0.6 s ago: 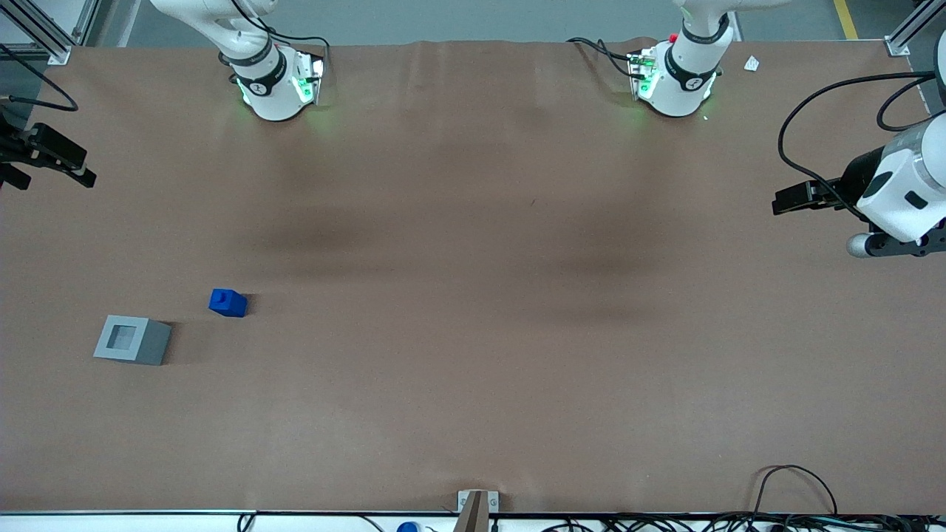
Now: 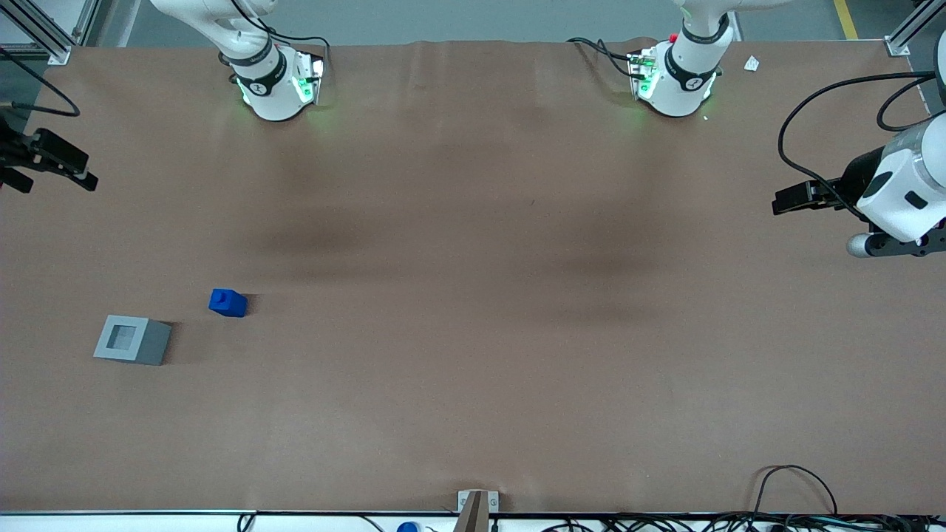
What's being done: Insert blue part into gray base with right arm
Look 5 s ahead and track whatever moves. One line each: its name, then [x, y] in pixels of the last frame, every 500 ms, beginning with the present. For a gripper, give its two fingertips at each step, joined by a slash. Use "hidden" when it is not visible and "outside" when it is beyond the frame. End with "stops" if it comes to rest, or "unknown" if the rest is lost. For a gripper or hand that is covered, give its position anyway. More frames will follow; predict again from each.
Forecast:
blue part: [228, 303] [228, 303] [228, 303] [228, 303] [228, 303] [223, 307] [173, 316] [132, 314] [119, 320] [114, 328] [111, 334]
gripper: [37, 190]/[96, 187] [92, 249]/[142, 249] [157, 297]/[199, 296] [199, 307]/[236, 305] [203, 303]/[236, 303] [214, 303]/[234, 303] [166, 314]/[189, 315] [107, 312]/[129, 316] [112, 318]/[134, 323] [100, 326]/[122, 330] [96, 332]/[118, 334]

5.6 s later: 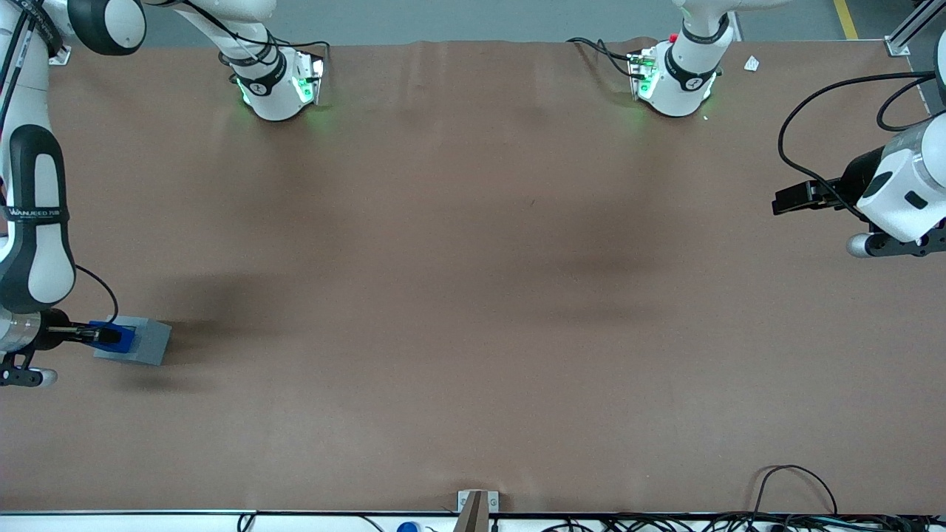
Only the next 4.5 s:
gripper: [97, 335]/[119, 338] [94, 335]/[116, 337] [94, 336]/[116, 338] [96, 336]/[118, 338] [99, 331]/[121, 333] [105, 327]/[126, 329] [93, 330]/[132, 333] [51, 313]/[103, 309] [37, 252]/[96, 243] [43, 205]/[102, 195]

